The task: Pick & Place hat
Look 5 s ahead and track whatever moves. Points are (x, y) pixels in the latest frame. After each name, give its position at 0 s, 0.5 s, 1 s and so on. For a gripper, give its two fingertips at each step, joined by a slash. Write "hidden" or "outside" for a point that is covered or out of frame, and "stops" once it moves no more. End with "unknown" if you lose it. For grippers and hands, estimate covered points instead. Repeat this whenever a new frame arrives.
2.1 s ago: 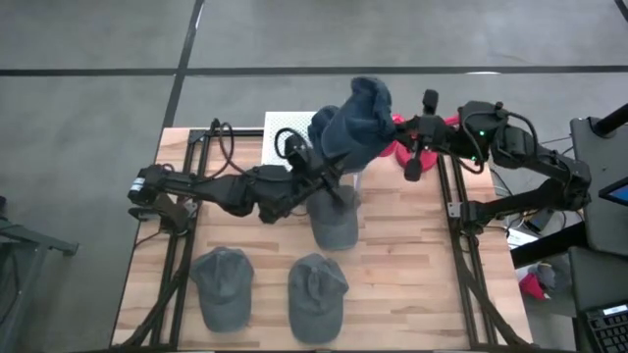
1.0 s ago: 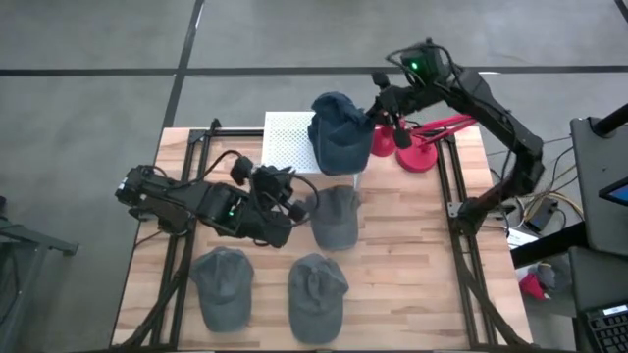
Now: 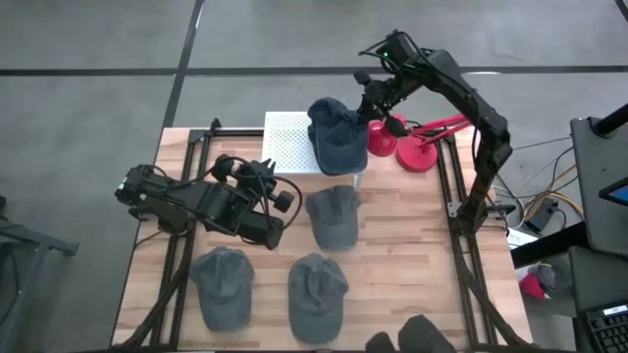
robot's left gripper: (270, 158)/(274, 161) (270, 158)/(274, 161) (270, 158)/(274, 161) (270, 158)/(274, 161) (270, 158)/(274, 161) (271, 158)/(274, 161) (271, 159)/(275, 161) (272, 160)/(275, 162) (274, 165)/(278, 167) (276, 175)/(279, 178) (275, 204)/(278, 206)
robot's right gripper: (351, 123)/(351, 123) (350, 127)/(350, 127) (351, 127)/(349, 124) (357, 121)/(354, 112) (363, 115)/(360, 100) (370, 99)/(372, 85) (352, 112)/(352, 112) (346, 113)/(346, 113) (349, 112)/(349, 112) (366, 112)/(366, 112) (390, 144)/(390, 144)

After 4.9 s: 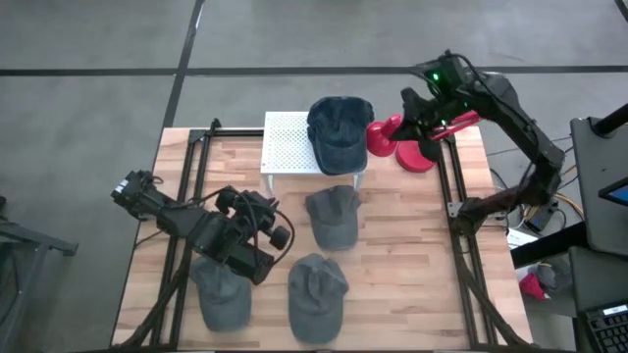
gray cap: (224, 288) (224, 288) (224, 288) (224, 288) (224, 288) (224, 288) (224, 288) (224, 288) (224, 288) (233, 284) (251, 272)
robot's left gripper: (276, 198)/(279, 200) (252, 248)/(253, 248) (227, 268)/(228, 268) (220, 271)/(226, 271) (218, 277)/(227, 277) (218, 283)/(234, 282) (215, 285)/(232, 284) (205, 273)/(222, 272) (215, 280)/(231, 279) (229, 282)/(240, 281) (255, 265)/(256, 265)
robot's right gripper: (388, 140)/(388, 140) (398, 158)/(398, 158) (401, 171)/(401, 171) (399, 167)/(399, 167) (407, 167)/(407, 167) stops

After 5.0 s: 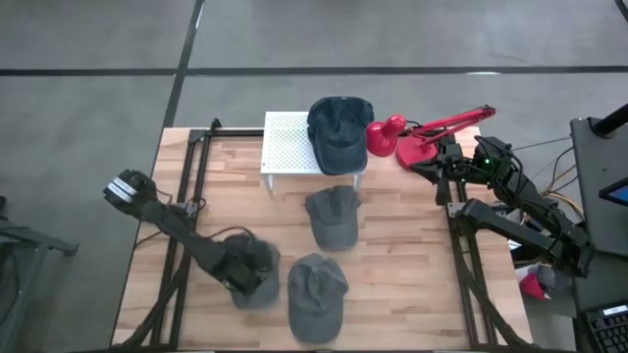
gray cap: (251, 272) (253, 252) (261, 211) (271, 165) (272, 142) (273, 135) (279, 134) stops
robot's left gripper: (255, 265)/(256, 265) (250, 249)/(250, 249) (265, 216)/(265, 216) (270, 161)/(270, 161) (262, 131)/(262, 131) (266, 122)/(266, 122) (277, 123)/(277, 123) stops

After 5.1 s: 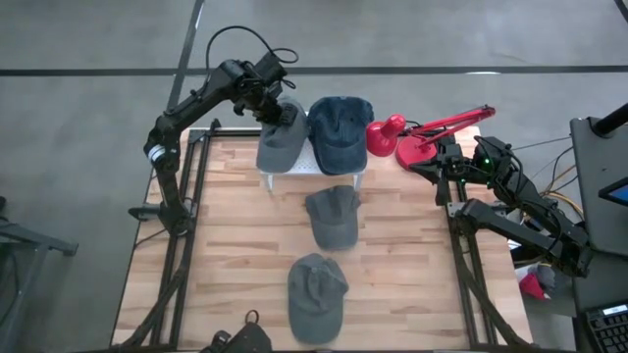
robot's left gripper: (278, 124)/(278, 124) (278, 119)/(278, 119) (279, 130)/(279, 130) (285, 128)/(285, 128) (292, 129)/(292, 129) (295, 132)/(295, 132) (296, 128)/(296, 128) (295, 127)/(295, 127) (294, 125)/(294, 125) stops

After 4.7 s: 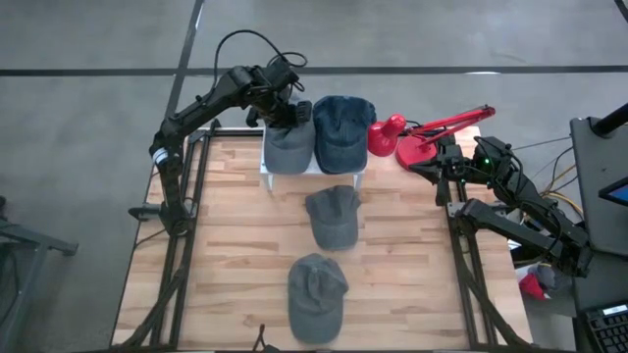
robot's left gripper: (291, 125)/(297, 125) (290, 124)/(296, 124) (290, 135)/(296, 137) (323, 199)/(329, 204) (333, 232)/(337, 233) (328, 255)/(328, 255) (317, 287)/(317, 287) (316, 293)/(316, 293) (312, 291)/(318, 292) (310, 293)/(327, 295) (314, 292)/(326, 293)

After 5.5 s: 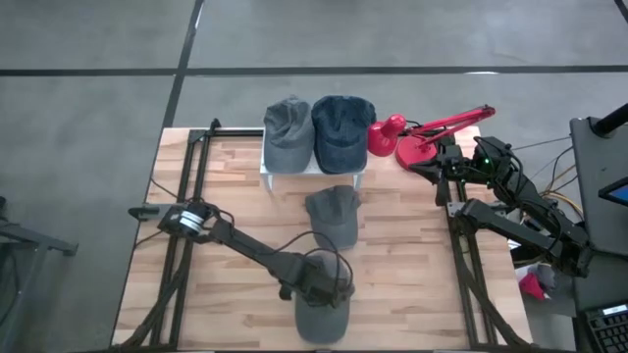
gray cap: (323, 298) (296, 276) (296, 211) (293, 179) (289, 146) (288, 134) stops
robot's left gripper: (326, 297)/(326, 297) (294, 281)/(294, 281) (289, 214)/(289, 214) (276, 145)/(276, 145) (278, 126)/(278, 126) (281, 125)/(281, 125) (283, 124)/(283, 124) (288, 128)/(288, 128) (288, 128)/(293, 128) (287, 122)/(295, 121) (286, 118)/(294, 118)

